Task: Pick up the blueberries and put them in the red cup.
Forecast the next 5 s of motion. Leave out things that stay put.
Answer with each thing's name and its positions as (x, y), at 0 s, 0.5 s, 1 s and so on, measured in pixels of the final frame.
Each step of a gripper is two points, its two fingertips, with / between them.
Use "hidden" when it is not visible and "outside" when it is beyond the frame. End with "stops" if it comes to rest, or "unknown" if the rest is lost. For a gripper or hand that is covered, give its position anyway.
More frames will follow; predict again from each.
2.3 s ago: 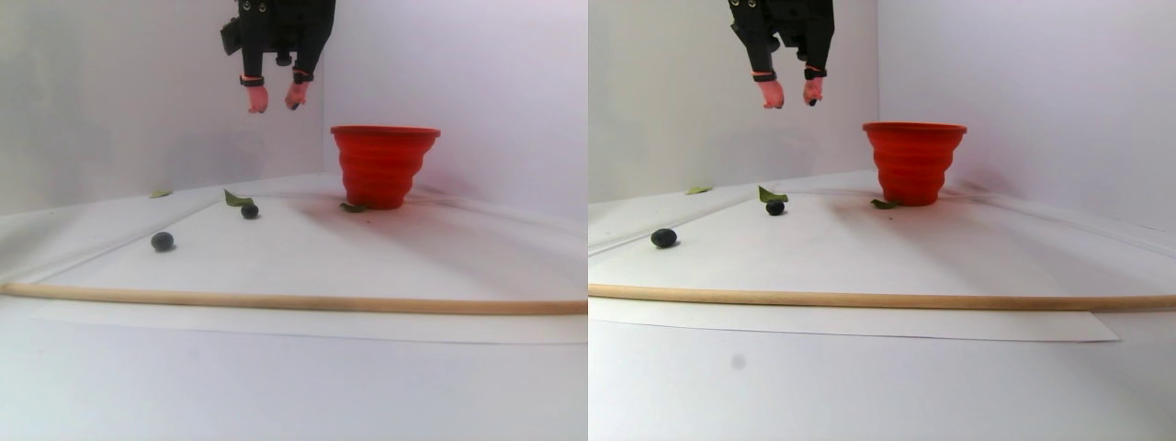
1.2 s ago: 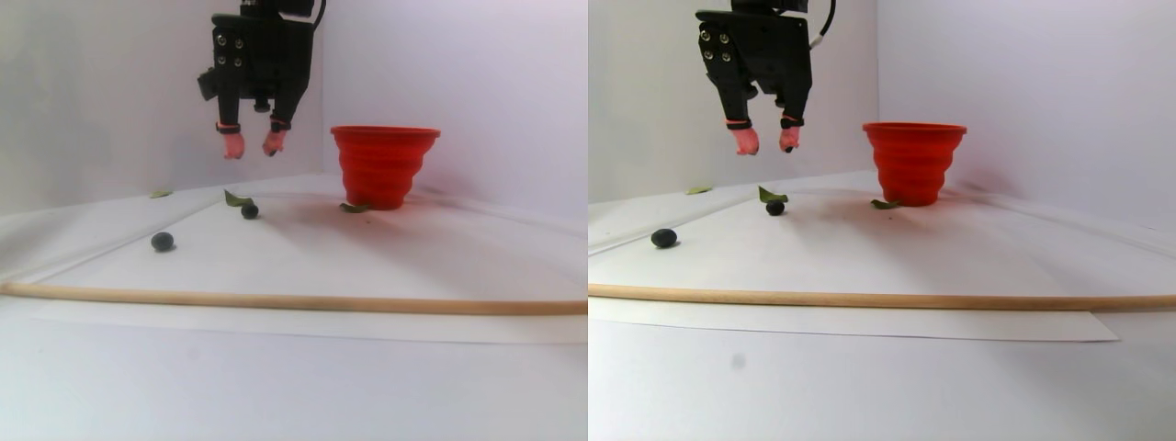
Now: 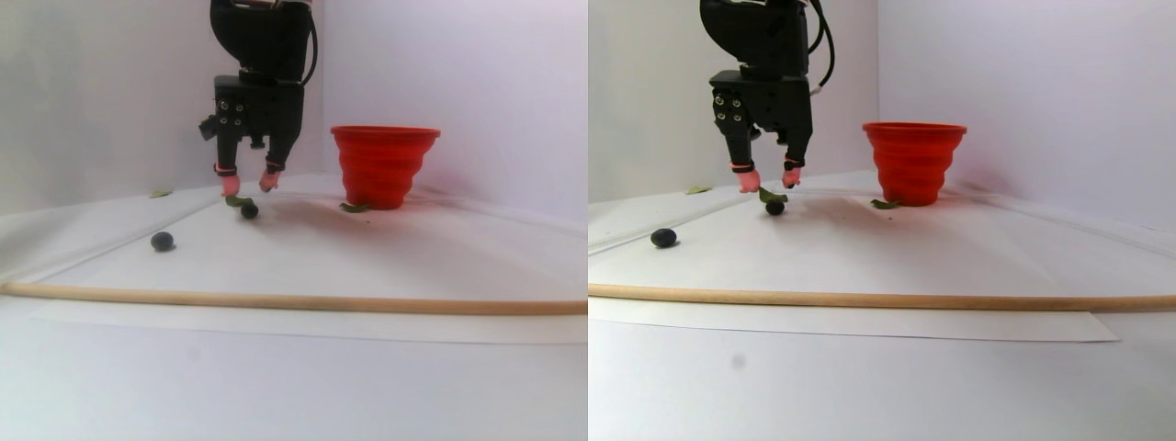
dark blueberry: (250, 211) (250, 211) (250, 211) (250, 211) (250, 211) (250, 211) (251, 211) (252, 211) (252, 200) (261, 182) (269, 157)
black gripper with pink fingertips: (232, 195)/(266, 189) (230, 201)/(265, 196) (230, 214)/(265, 208) (232, 218)/(265, 212) (233, 217)/(265, 209) (234, 217)/(265, 210) (236, 217)/(265, 211) (237, 217)/(265, 211) (237, 205)/(265, 200) (246, 186)/(273, 180) (254, 162)/(283, 158)

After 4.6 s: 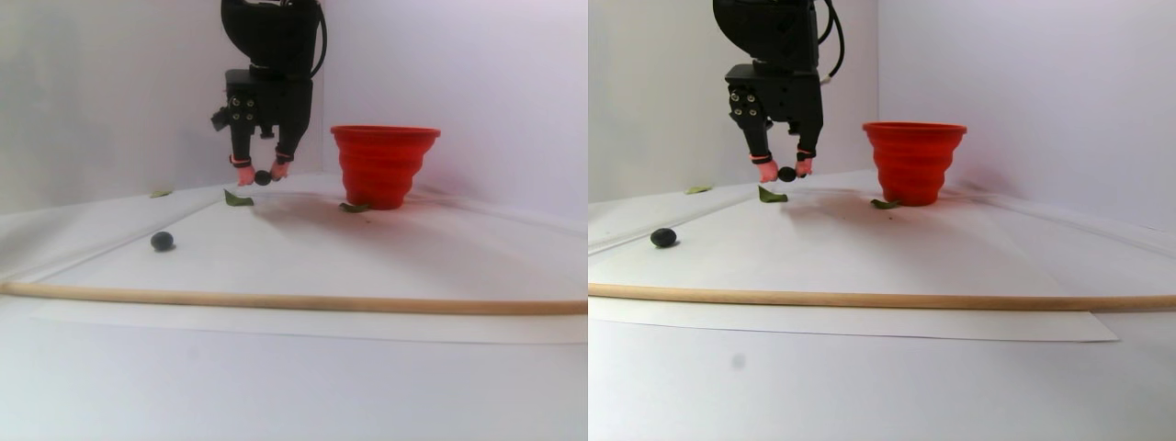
dark blueberry: (263, 178) (271, 153) (282, 139) (294, 129) (303, 105) (322, 103) (341, 86) (358, 85) (367, 90) hidden hidden
black gripper with pink fingertips: (248, 182)/(276, 176) (256, 158)/(285, 154) (267, 143)/(295, 139) (279, 134)/(307, 127) (288, 110)/(316, 103) (309, 108)/(334, 101) (327, 94)/(355, 85) (345, 92)/(371, 83) (353, 98)/(380, 89) (347, 99)/(379, 90) (323, 92)/(358, 85)

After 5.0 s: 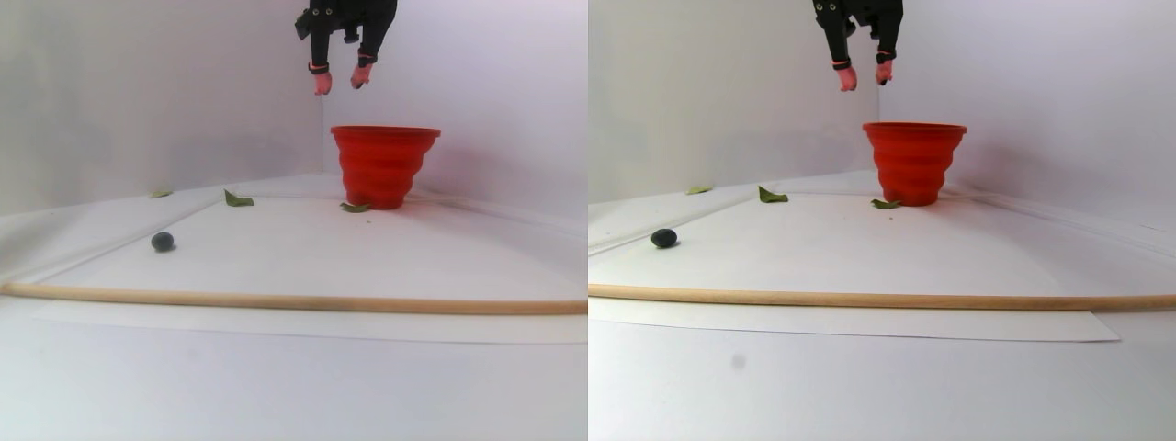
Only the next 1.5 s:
black gripper with pink fingertips: (323, 92)/(358, 85) (309, 70)/(342, 66) (307, 48)/(342, 44) (305, 34)/(342, 30)

